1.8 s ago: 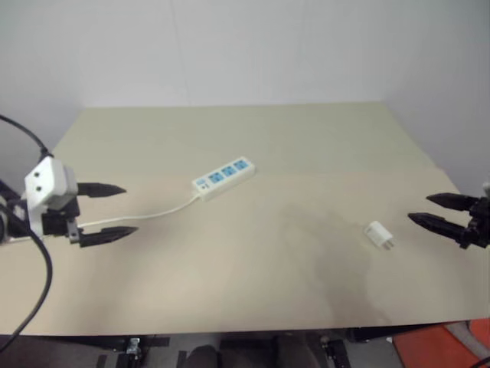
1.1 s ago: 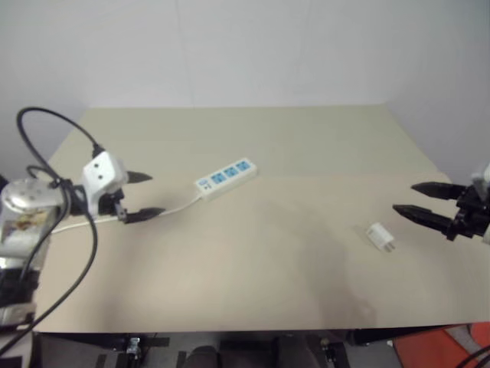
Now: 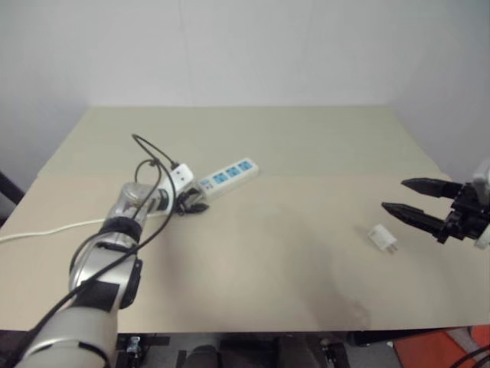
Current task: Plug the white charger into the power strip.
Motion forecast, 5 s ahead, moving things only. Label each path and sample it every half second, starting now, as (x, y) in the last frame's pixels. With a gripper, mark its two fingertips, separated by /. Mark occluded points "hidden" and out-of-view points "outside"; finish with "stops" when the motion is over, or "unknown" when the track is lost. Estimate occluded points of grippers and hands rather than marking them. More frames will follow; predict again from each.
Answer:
white power strip with blue sockets: (226, 179) (230, 183) (239, 221) (238, 221) (238, 221) (237, 221) (237, 221) (237, 222) (238, 223) stops
left gripper: (199, 192)/(210, 207) (201, 200)/(206, 205) (200, 230)/(202, 237) (206, 220)/(209, 233) (213, 210)/(216, 229) (218, 208)/(220, 230) (218, 211)/(221, 233) (213, 214)/(220, 241) (213, 215)/(221, 244) (214, 215)/(223, 242) (215, 216)/(225, 241)
right gripper: (400, 182)/(381, 204) (401, 186)/(381, 208) (397, 185)/(377, 206) (399, 183)/(379, 204) (401, 181)/(380, 202) (402, 181)/(381, 203) (401, 182)/(381, 203) (400, 180)/(381, 201) (400, 178)/(381, 198) (400, 174)/(380, 195) (400, 170)/(380, 192)

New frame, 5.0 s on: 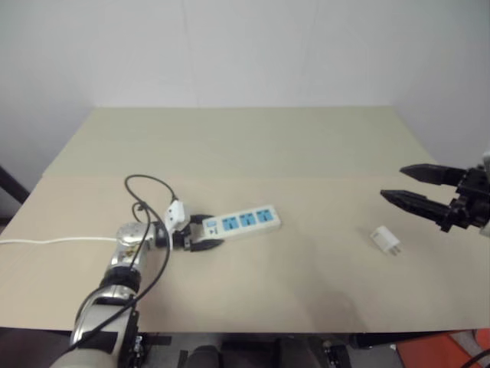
white power strip with blue sockets: (242, 224) (250, 241) (255, 251) (259, 251) (261, 251) (259, 250) (257, 249) stops
white charger: (386, 240) (386, 240) (386, 240) (389, 241) (390, 241) (384, 238) (362, 213) (294, 201) (257, 207) (246, 216) (235, 225)
left gripper: (215, 216)/(225, 241) (223, 231)/(229, 258) (228, 239)/(232, 268) (232, 238)/(236, 267) (234, 237)/(238, 267) (232, 237)/(236, 266) (230, 235)/(234, 265) stops
right gripper: (400, 170)/(380, 192) (387, 197)/(372, 221) (390, 209)/(376, 232) (388, 215)/(378, 227) (378, 228)/(373, 235) (372, 229)/(366, 235) (352, 204)/(345, 210) (290, 192)/(282, 201) (255, 198)/(247, 209) (244, 207)/(237, 219) (233, 216)/(226, 228)

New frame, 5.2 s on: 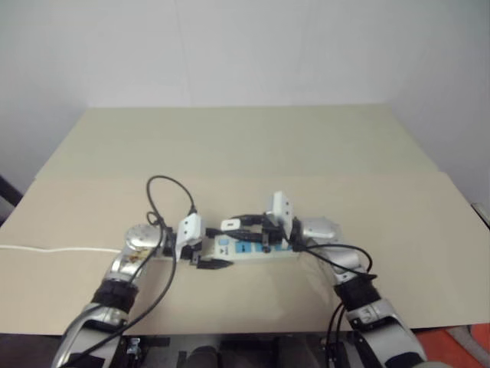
white power strip with blue sockets: (256, 246) (256, 247) (255, 247) (251, 247) (246, 248) stops
white charger: (231, 228) (236, 232) (241, 234) (240, 235) (232, 234) (232, 235) stops
left gripper: (228, 234)/(234, 263) (228, 234)/(233, 263) (228, 234)/(232, 264) (224, 234)/(229, 264) (218, 233)/(223, 263) (219, 235)/(223, 265) stops
right gripper: (229, 219)/(222, 232) (233, 222)/(227, 235) (238, 224)/(232, 239) (237, 225)/(232, 240) (229, 224)/(224, 239) (229, 225)/(224, 240) (229, 226)/(224, 241) (229, 228)/(224, 242) (228, 228)/(224, 243) (227, 228)/(222, 243) (227, 228)/(224, 251)

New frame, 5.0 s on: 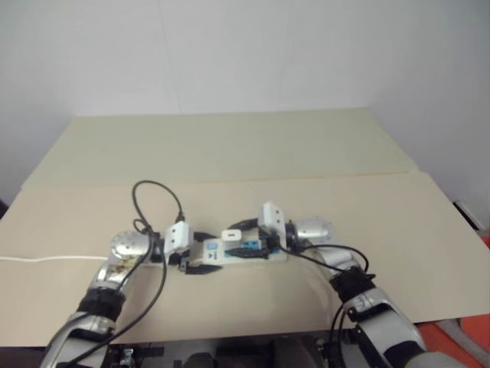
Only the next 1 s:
right gripper: (227, 228)/(224, 251) (230, 226)/(227, 249) (249, 235)/(246, 260)

